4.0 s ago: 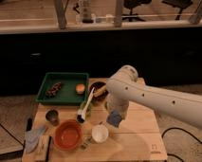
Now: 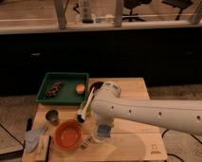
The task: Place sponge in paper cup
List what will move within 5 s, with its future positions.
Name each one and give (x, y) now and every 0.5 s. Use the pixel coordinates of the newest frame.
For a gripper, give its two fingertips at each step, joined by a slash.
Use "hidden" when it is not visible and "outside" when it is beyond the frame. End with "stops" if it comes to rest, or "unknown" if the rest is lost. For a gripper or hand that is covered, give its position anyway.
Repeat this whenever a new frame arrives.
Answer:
blue sponge: (104, 130) (103, 131) (102, 131) (101, 133) (99, 134) (100, 134) (102, 134) stops
robot gripper: (98, 127)/(111, 128) (96, 128)/(110, 128) (95, 128)/(110, 129) (94, 129)/(108, 130) (92, 129)/(107, 131) (89, 129)/(110, 130) (85, 127)/(114, 129) (84, 127)/(114, 128) stops

